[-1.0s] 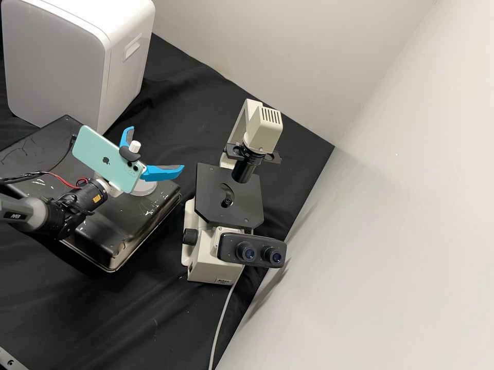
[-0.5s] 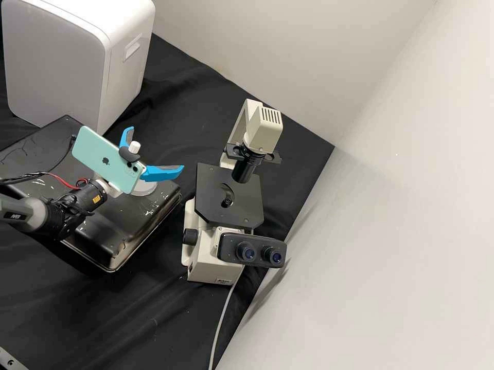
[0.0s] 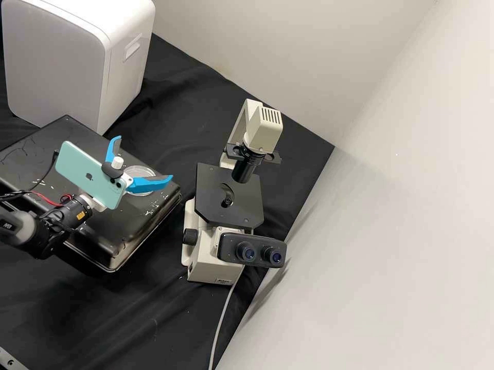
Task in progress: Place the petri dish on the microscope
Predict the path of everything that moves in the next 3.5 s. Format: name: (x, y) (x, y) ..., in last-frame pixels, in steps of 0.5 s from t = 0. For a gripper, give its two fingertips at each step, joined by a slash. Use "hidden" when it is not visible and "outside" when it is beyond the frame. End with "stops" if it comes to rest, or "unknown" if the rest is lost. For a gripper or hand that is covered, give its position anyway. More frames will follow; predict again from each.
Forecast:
blue two-finger gripper: (120, 136)/(172, 176) (113, 147)/(165, 186) (106, 154)/(159, 191) (104, 158)/(156, 194) (115, 161)/(165, 196) (124, 159)/(172, 196) (124, 157)/(173, 194) (127, 157)/(171, 192)

